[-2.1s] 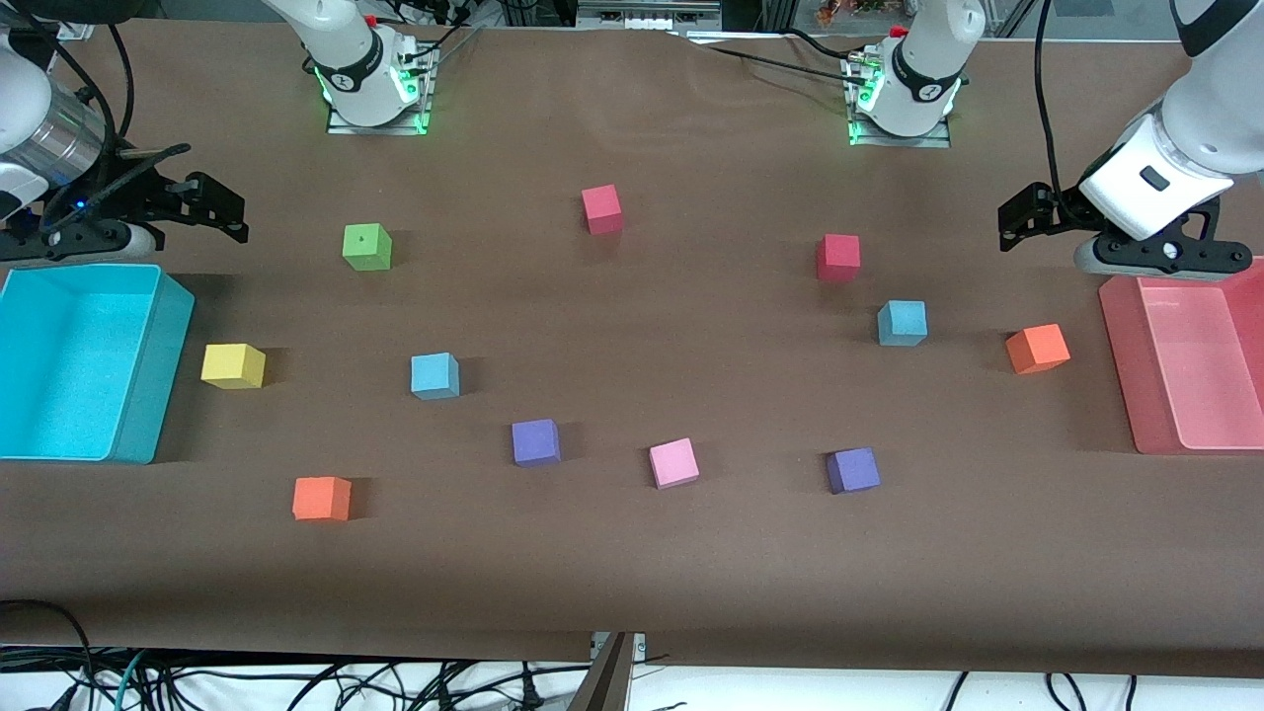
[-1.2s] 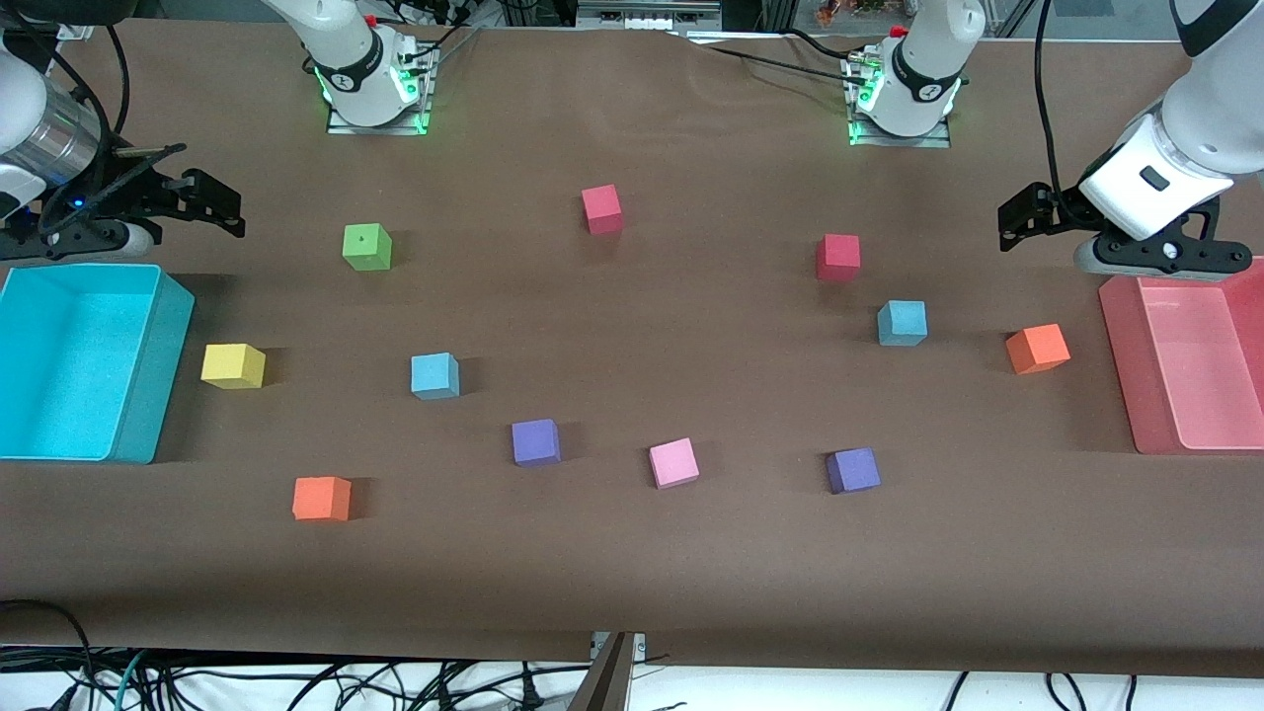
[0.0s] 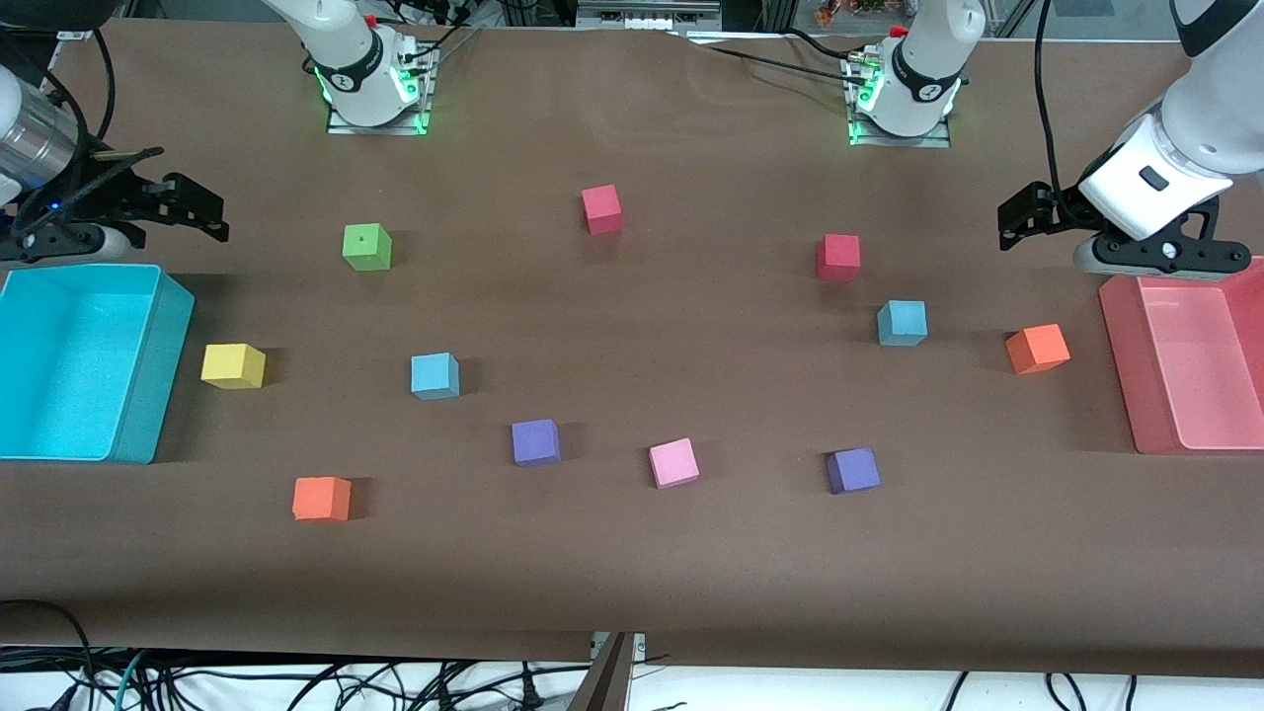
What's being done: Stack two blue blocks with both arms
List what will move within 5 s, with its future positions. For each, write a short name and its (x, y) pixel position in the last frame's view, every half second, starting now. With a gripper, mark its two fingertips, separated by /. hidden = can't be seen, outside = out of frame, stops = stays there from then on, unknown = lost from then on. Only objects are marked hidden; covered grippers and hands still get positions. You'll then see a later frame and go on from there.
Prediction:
light blue block: (435, 375) (435, 375) (435, 375) (435, 375) (435, 375) (435, 375) (435, 375) (436, 376) (459, 375) (540, 366) (621, 356)
robot's right gripper: (147, 241)/(223, 236) (138, 248)/(214, 241) (149, 252)/(224, 245) (216, 288)/(286, 278) (316, 343)/(376, 338) (371, 370)/(425, 367) (403, 374)/(454, 370) (415, 374)/(461, 370) (423, 378)/(454, 375) (487, 371)/(522, 365) (605, 351)/(641, 349)

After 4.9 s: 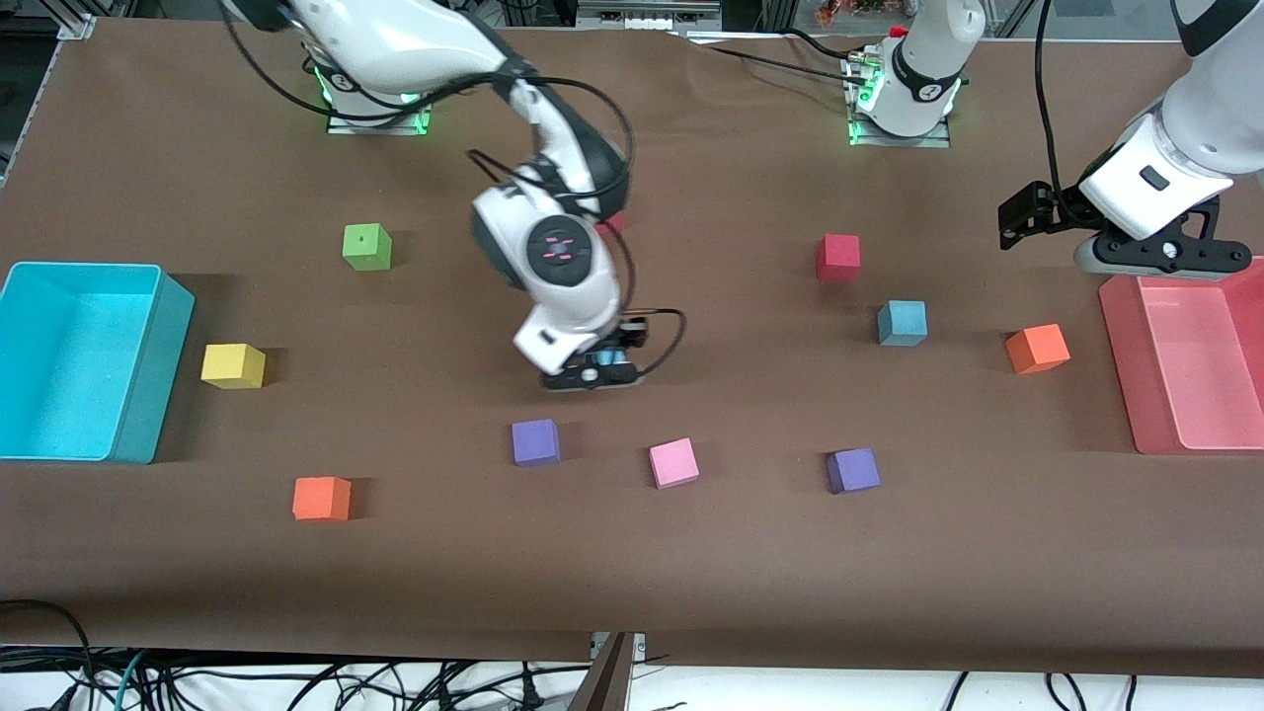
light blue block: (608, 357) (674, 352) (654, 359) stops
robot's left gripper: (1005, 242)/(1085, 248) (1005, 242)/(1085, 247) (1005, 242)/(1085, 247) (1005, 241)/(1085, 247) (1005, 241)/(1085, 247) (1005, 240)/(1084, 245) (1004, 239)/(1083, 245) (995, 240)/(1071, 245) (950, 303)/(1015, 307) (905, 329)/(960, 333) (886, 331)/(935, 334)
robot's right gripper: (582, 353)/(618, 350) (656, 352)/(689, 351) (639, 356)/(670, 357) (634, 356)/(676, 357) (611, 356)/(668, 358) (555, 356)/(616, 341) (566, 373)/(613, 334) (583, 384)/(611, 334) (602, 391)/(620, 339) (604, 396)/(618, 345) (619, 387)/(632, 337)

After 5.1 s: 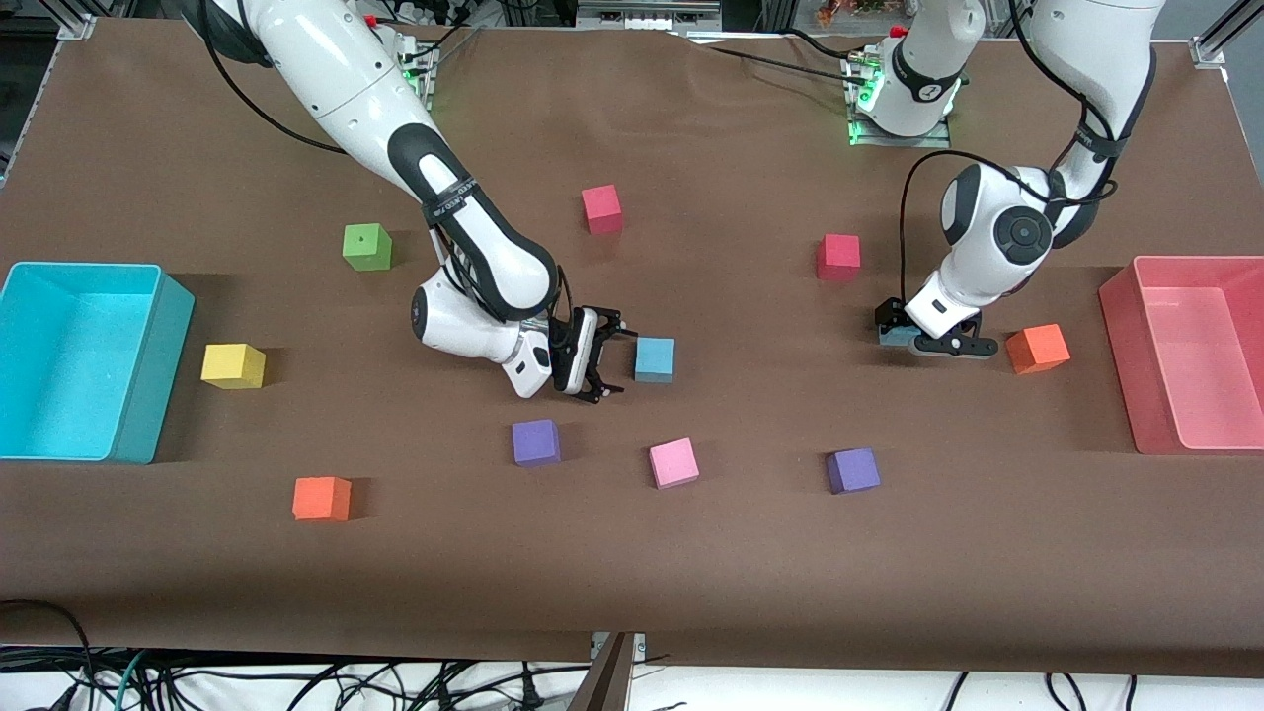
light blue block: (903, 322) (903, 324) (850, 323) (795, 322) (705, 330) (665, 338) hidden hidden hidden (650, 342) (650, 342)
robot's left gripper: (885, 329)/(934, 332) (890, 330)/(922, 332) (855, 317)/(889, 318) (776, 326)/(813, 324) (681, 339)/(716, 333) (655, 347)/(688, 341) (640, 351)/(673, 346) (636, 350)/(668, 346) (626, 355)/(678, 348) (637, 320)/(694, 312) (745, 284)/(812, 277)

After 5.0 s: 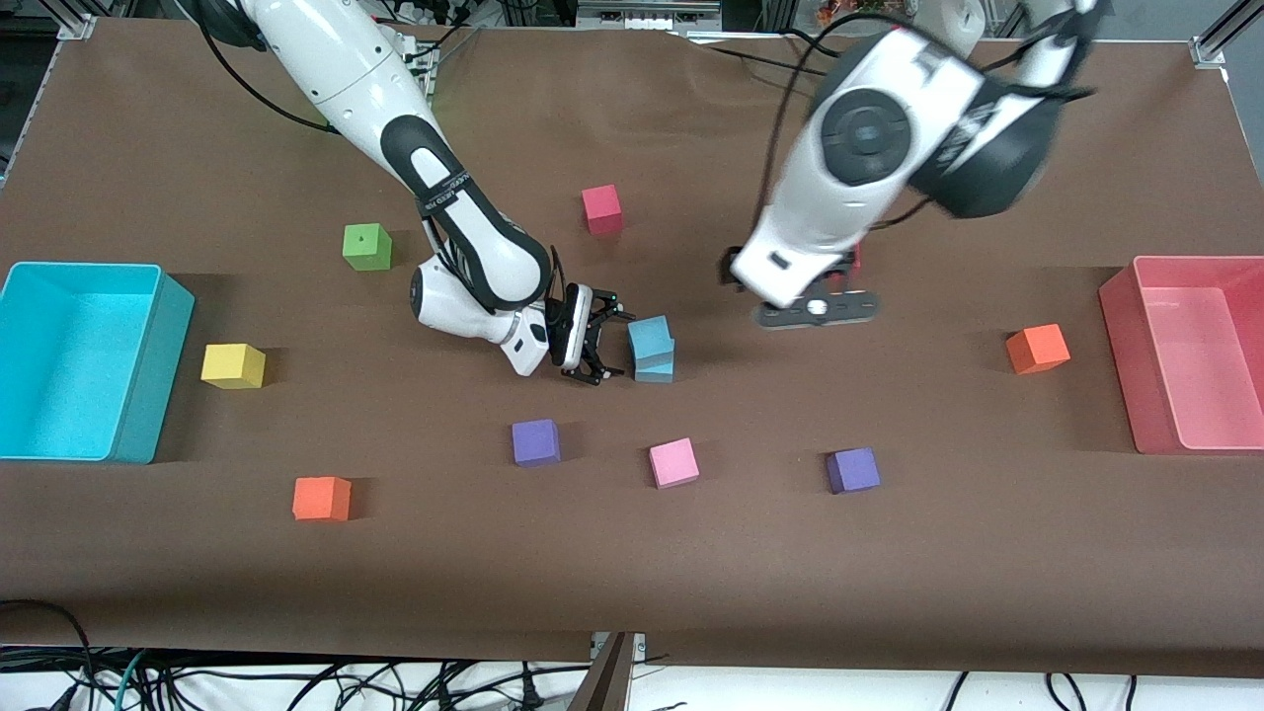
robot's left gripper: (742, 284)/(810, 277) (888, 237)/(967, 241) (1009, 222)/(1092, 226) (1016, 228)/(1097, 234) (1005, 224)/(1087, 232) stops
robot's right gripper: (620, 370)/(630, 320) (620, 371)/(629, 321) (618, 371)/(627, 321) (611, 376)/(621, 325) (566, 384)/(577, 332) (495, 393)/(500, 339) (408, 376)/(417, 317) (322, 331)/(350, 272) (235, 280)/(292, 238) (155, 256)/(229, 233) (72, 239)/(157, 228)

